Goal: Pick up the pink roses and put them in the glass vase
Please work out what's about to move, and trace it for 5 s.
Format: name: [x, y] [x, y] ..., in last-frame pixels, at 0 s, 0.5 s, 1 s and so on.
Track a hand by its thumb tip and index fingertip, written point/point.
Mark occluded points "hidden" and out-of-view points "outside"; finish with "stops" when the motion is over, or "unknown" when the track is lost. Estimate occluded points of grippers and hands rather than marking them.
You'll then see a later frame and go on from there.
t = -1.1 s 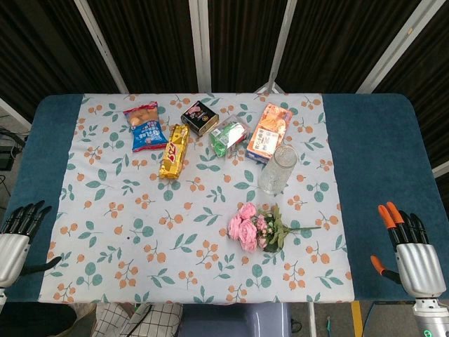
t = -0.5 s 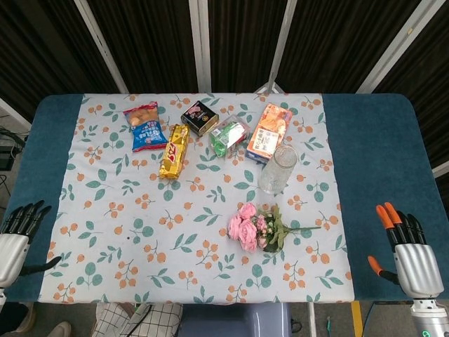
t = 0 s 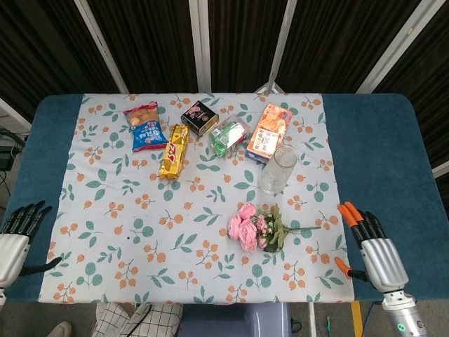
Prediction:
pink rose bouquet: [261, 228] [261, 228] [261, 228] [260, 229] [262, 224] [287, 184] [348, 120] [355, 94] [320, 91] [310, 99] [315, 117]
right robot hand: [335, 258]/[339, 205] [291, 259]/[286, 210] [277, 250]/[270, 203] [266, 245]/[262, 204] [262, 237]/[265, 210] [284, 202]/[292, 173] [333, 141]/[359, 123] [332, 110]/[360, 109] [301, 104]/[327, 100] [292, 109]/[317, 107] [298, 130]/[323, 125]

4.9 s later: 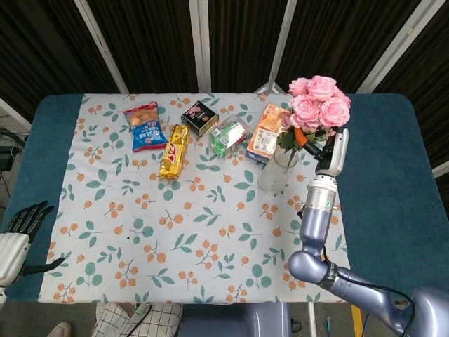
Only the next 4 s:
pink rose bouquet: [315, 114] [315, 130] [307, 132] [303, 134] [301, 132] [303, 134] [305, 143] [308, 149] [308, 150]
right robot hand: [297, 127]/[323, 123] [299, 145]/[325, 138] [292, 147]/[317, 137] [288, 148]/[314, 137] [284, 145]/[316, 131] [281, 151]/[319, 132] [286, 168]/[324, 142] [297, 188]/[331, 157] [302, 197]/[334, 161]

